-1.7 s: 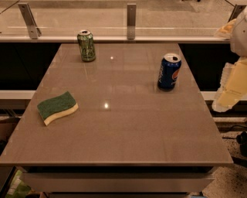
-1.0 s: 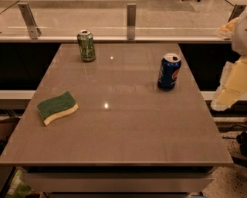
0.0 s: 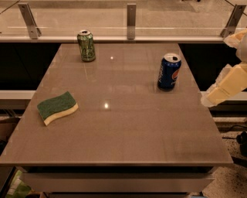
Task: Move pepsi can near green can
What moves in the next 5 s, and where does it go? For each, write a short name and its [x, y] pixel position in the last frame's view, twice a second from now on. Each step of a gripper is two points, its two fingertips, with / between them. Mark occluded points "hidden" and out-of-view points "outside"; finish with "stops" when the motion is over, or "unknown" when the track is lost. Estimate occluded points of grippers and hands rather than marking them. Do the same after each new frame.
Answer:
robot gripper with yellow fingers: [205, 102]/[226, 41] [197, 99]/[222, 44] [188, 96]/[218, 48] [181, 93]/[213, 50] [178, 91]/[211, 51] [175, 90]/[209, 53] [171, 88]/[204, 56] [167, 85]/[199, 57] [164, 83]/[196, 58] [160, 82]/[192, 58] [156, 80]/[188, 58]

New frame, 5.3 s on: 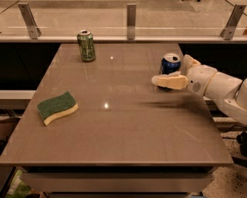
blue pepsi can: [169, 72] [168, 73] [167, 73] [166, 72] [163, 70] [159, 62] [155, 55] [146, 48] [137, 44] [130, 42] [121, 43]
robot gripper with yellow fingers: [154, 80]/[186, 58] [154, 73]/[177, 60] [155, 71]/[173, 60] [154, 70]/[172, 60] [152, 68]/[169, 58] [148, 60]/[165, 49] [144, 52]/[161, 42] [136, 46]/[152, 35] [127, 43]/[142, 30] [121, 41]/[135, 29] [111, 43]/[125, 30]

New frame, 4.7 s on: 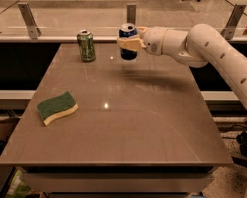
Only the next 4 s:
blue pepsi can: [128, 42] [118, 44] [107, 47] [104, 49] [103, 50] [103, 52] stops
robot gripper with yellow fingers: [118, 41]/[132, 29] [108, 43]/[121, 31] [97, 46]/[110, 33] [93, 48]/[106, 35] [92, 49]/[105, 37] [93, 51]/[105, 39] [93, 51]/[105, 40] [91, 51]/[104, 40] [90, 51]/[104, 39]

